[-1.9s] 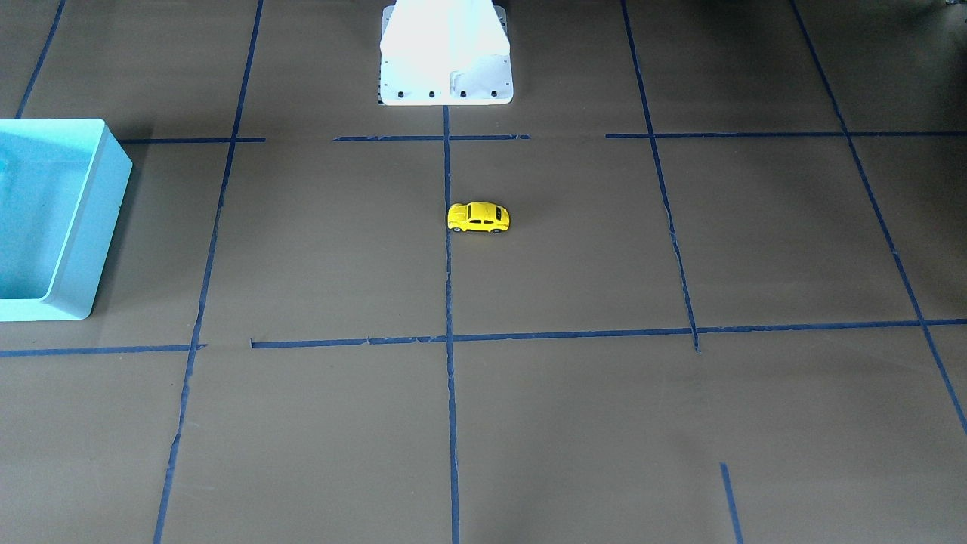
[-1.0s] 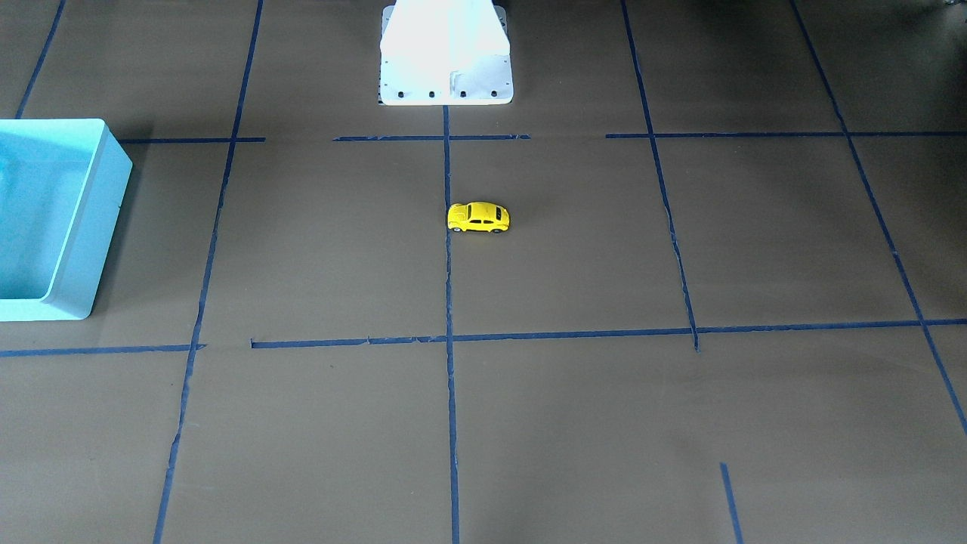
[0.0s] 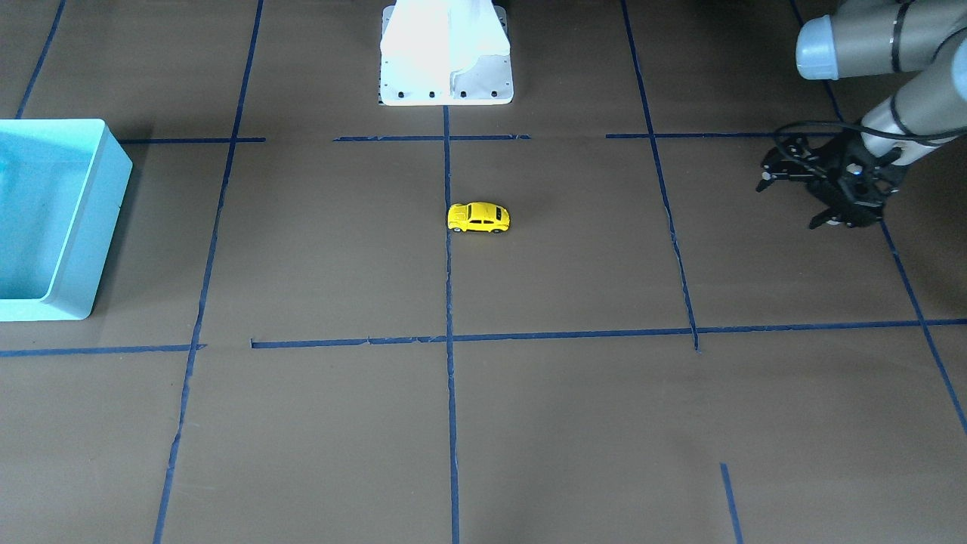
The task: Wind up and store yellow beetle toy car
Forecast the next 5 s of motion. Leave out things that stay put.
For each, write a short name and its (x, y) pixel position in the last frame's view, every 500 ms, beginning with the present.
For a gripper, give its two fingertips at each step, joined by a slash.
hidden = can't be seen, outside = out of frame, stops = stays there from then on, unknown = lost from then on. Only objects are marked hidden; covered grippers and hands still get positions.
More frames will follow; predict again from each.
robot's left gripper: (806, 224)/(757, 190) (656, 220)/(621, 174) (543, 190)/(522, 142) (499, 179)/(485, 129) (497, 188)/(494, 138) (508, 207)/(514, 159) (482, 222)/(487, 178) (461, 221)/(465, 179) (459, 233)/(464, 192) (457, 237)/(462, 198) (456, 230)/(459, 208)

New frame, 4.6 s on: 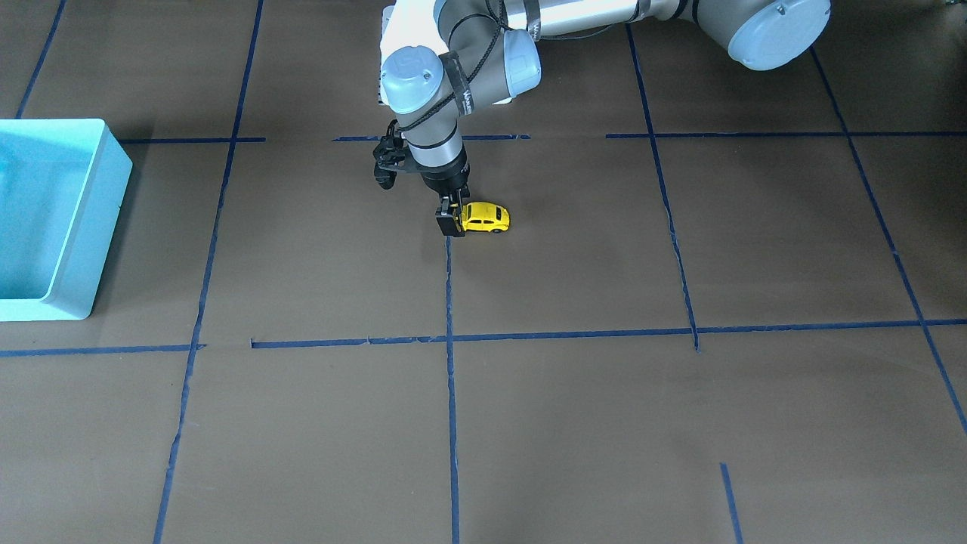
yellow beetle toy car: (479, 218) (473, 220) (467, 223) (459, 229) (447, 245) (447, 248) (449, 251) (451, 253) (459, 254) (466, 255) (474, 254)
robot's left gripper: (456, 236)/(461, 200) (455, 230)/(458, 207) (452, 233)/(455, 209) (434, 241)/(435, 217) (424, 258)/(426, 234) (423, 261)/(425, 237) (425, 263)/(426, 239) (431, 265)/(432, 241) (438, 266)/(439, 242) (445, 269)/(445, 245) (452, 269)/(452, 245)

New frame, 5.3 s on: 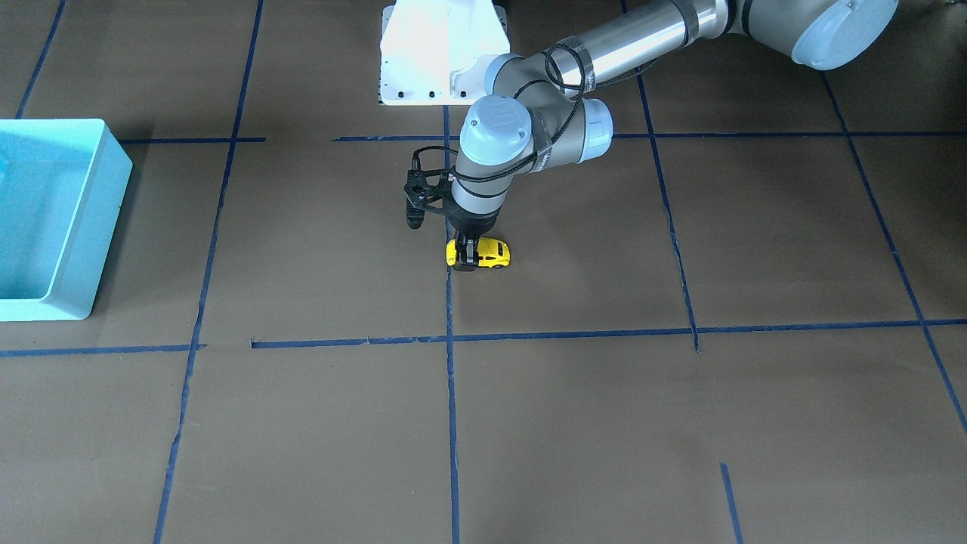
yellow beetle toy car: (479, 252) (486, 252) (493, 251) (500, 250) (507, 248) (514, 247) (522, 245) (530, 244) (533, 243) (510, 244) (471, 246)
robot's left gripper: (457, 269)/(456, 244) (466, 270)/(465, 245) (474, 269)/(473, 244) (479, 267)/(478, 243) (485, 266)/(484, 241) (496, 261)/(495, 237) (502, 260)/(501, 236) (510, 261)/(508, 237) (518, 260)/(516, 235) (519, 259)/(517, 234) (520, 266)/(517, 221)

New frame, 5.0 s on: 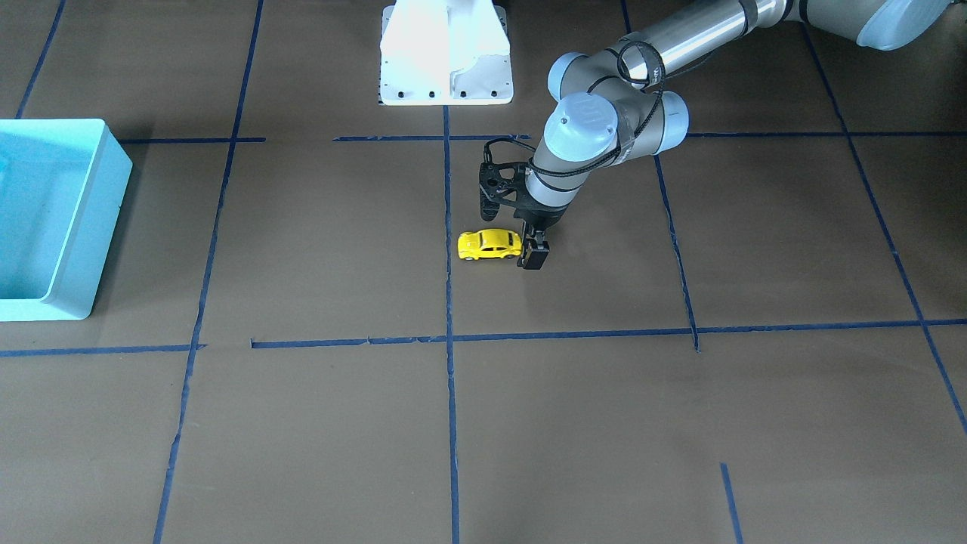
yellow beetle toy car: (489, 245) (279, 255) (165, 261) (142, 263) stops
robot's left gripper: (520, 266)/(516, 221) (520, 266)/(517, 222) (523, 269)/(519, 224) (536, 279)/(530, 233) (616, 301)/(599, 253) (728, 310)/(697, 262) (864, 297)/(817, 256) outside/(913, 231) outside outside outside
robot's right gripper: outside outside outside outside outside outside outside (24, 183)/outside (91, 174)/(35, 214) (130, 184)/(98, 230) (145, 203)/(129, 250)

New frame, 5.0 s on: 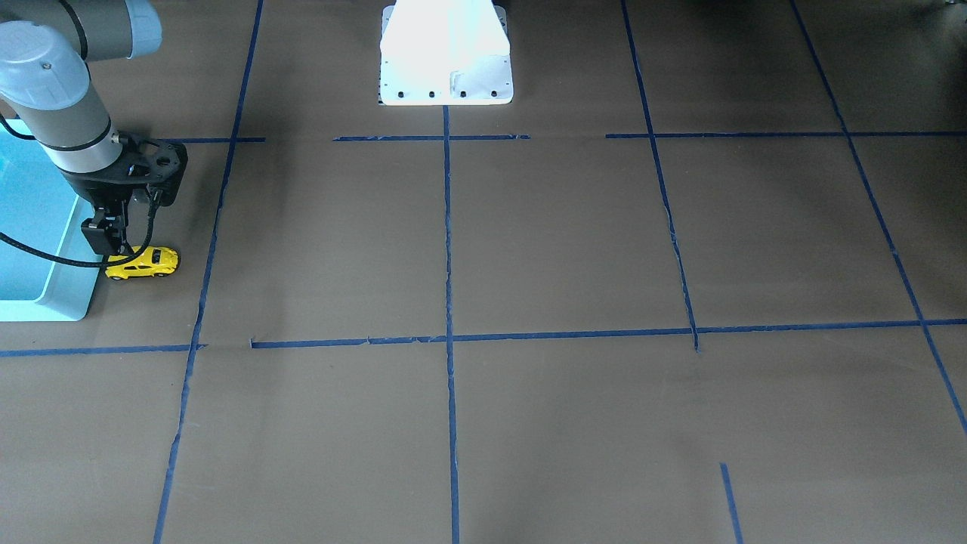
yellow beetle toy car: (142, 263) (142, 263) (142, 263) (142, 263) (136, 256) (112, 225) (88, 195) (52, 204) (14, 220) (22, 224) (27, 224)
robot's right gripper: (145, 202)/(128, 249) (144, 227)/(131, 273) (142, 233)/(130, 278) (149, 230)/(138, 275) (153, 230)/(143, 274) (150, 242)/(146, 264) (112, 187)/(103, 210) (9, 161)/outside (8, 211)/outside (29, 216)/(21, 238) (34, 216)/(25, 238)

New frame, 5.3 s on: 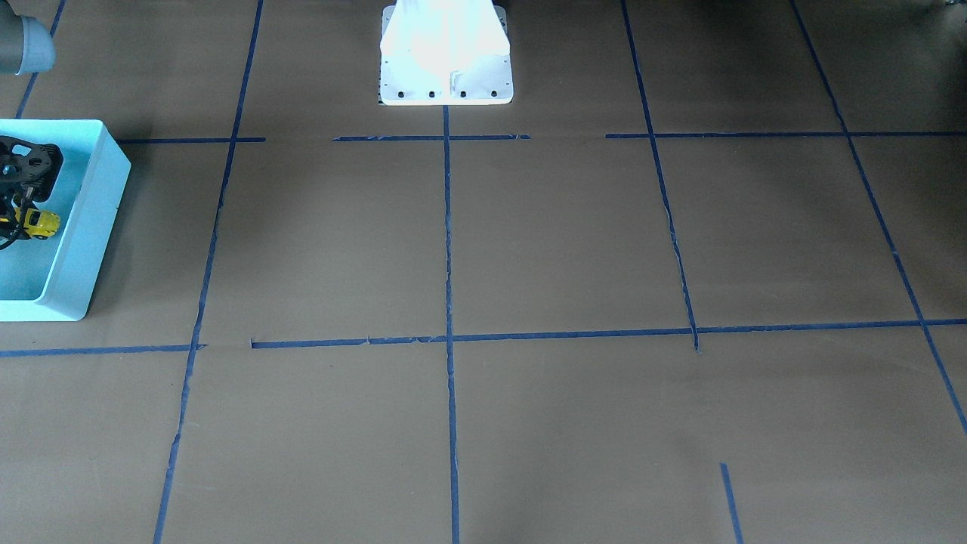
robot's right gripper: (33, 216)/(25, 238) (34, 216)/(26, 238) (37, 201)/(21, 245) (19, 175)/outside outside outside outside outside outside outside outside

